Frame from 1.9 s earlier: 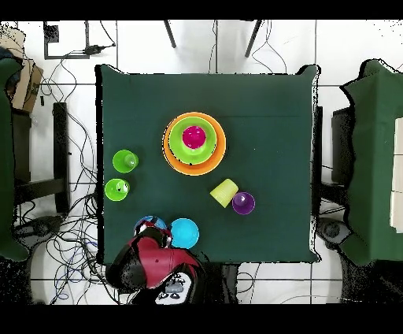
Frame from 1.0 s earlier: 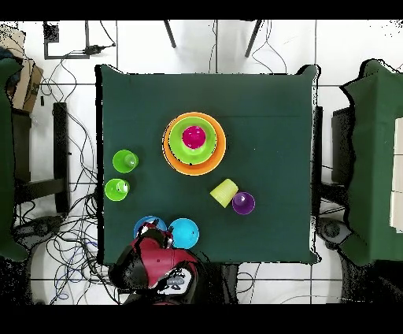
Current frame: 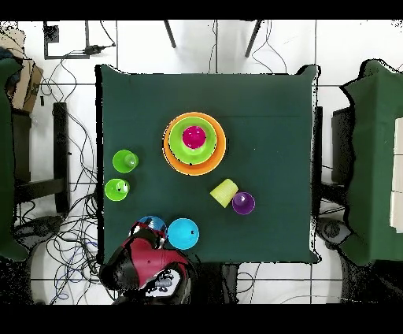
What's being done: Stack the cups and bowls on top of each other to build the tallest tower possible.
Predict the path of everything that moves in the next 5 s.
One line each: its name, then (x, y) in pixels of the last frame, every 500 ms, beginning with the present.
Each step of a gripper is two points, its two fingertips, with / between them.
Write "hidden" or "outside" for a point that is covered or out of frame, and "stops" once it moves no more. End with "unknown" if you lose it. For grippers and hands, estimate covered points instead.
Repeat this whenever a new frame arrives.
gripper: (154, 219)/(164, 224) (152, 218)/(162, 223) (146, 218)/(157, 223) (139, 218)/(150, 224) (139, 219)/(149, 225) (142, 215)/(150, 219) (146, 217)/(146, 217) (144, 214)/(144, 214) (137, 208)/(147, 214) (139, 208)/(150, 213) (142, 208)/(153, 213)

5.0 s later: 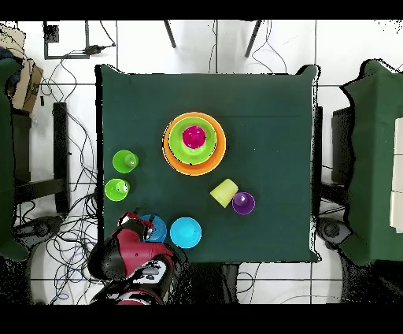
translucent blue bowl: (150, 231) (150, 231) (151, 232) (155, 234) (162, 230) (173, 225) (185, 224) (189, 220) (189, 205) (179, 198) (175, 188)
light blue ribbed bowl: (186, 233) (186, 233) (186, 233) (187, 231) (192, 223) (200, 218) (205, 217) (205, 218) hidden hidden hidden
gripper: (142, 208)/(153, 213) (142, 208)/(153, 213) (146, 212)/(156, 218) (154, 219)/(156, 220) (155, 217)/(156, 217) (160, 211)/(160, 211) (178, 210)/(178, 210) (182, 207)/(182, 207) (181, 192)/(181, 192) (169, 183)/(169, 183) (158, 181)/(158, 181)

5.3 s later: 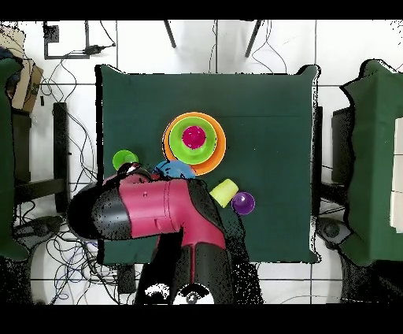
translucent blue bowl: (174, 181) (185, 168) (189, 162) (183, 155) (178, 145) (181, 137) (188, 136) (192, 137) (194, 136) (195, 134) (190, 128)
gripper: (161, 168)/(161, 168) (175, 155)/(175, 155) (181, 150)/(181, 150) (174, 144)/(174, 144) (162, 136)/(162, 136) (168, 128)/(168, 128) (174, 127)/(174, 127) (179, 129)/(179, 129) (182, 126)/(182, 126) (182, 125)/(182, 125) (175, 122)/(188, 124)

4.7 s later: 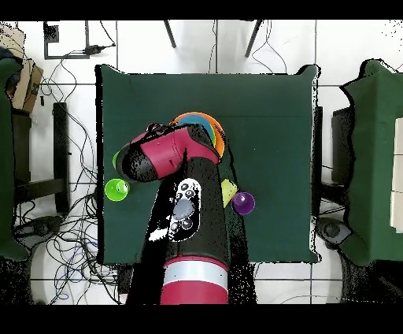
translucent blue bowl: (194, 134) (188, 123) stops
gripper: (180, 124)/(184, 124) (175, 122)/(188, 124) (175, 121)/(188, 124) (175, 121)/(188, 124) (180, 117)/(193, 120) (199, 113)/(199, 113) (200, 114)/(200, 114) (194, 117)/(194, 117) (191, 118)/(191, 118) (197, 119)/(197, 119) (196, 120)/(196, 120)

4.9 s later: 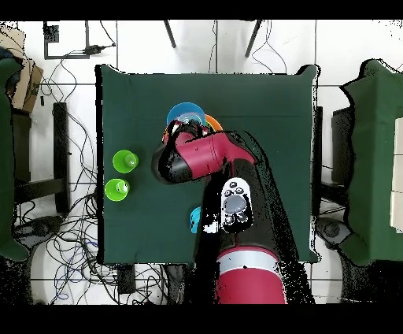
translucent blue bowl: (186, 121) (186, 121) (186, 121) (186, 121) (186, 121) (187, 121) (188, 122) (192, 123) (194, 124) (194, 129) (193, 133)
gripper: (197, 120)/(197, 120) (194, 121)/(194, 121) (194, 123)/(194, 123) (193, 130)/(193, 130) (193, 131)/(193, 131) (195, 131)/(195, 131) (197, 130)/(197, 130) (202, 131)/(202, 131) (201, 133)/(201, 133) (193, 142)/(193, 142) (196, 146)/(196, 146)

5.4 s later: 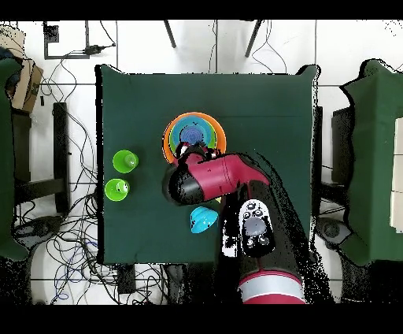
gripper: (203, 142)/(203, 142) (202, 139)/(202, 139) (200, 139)/(200, 139) (203, 155)/(203, 155) (195, 169)/(195, 169) (183, 181)/(183, 181) (166, 186)/(180, 190) (153, 194)/(166, 197) (151, 201)/(163, 204) (147, 207)/(159, 209) (144, 213)/(156, 215)

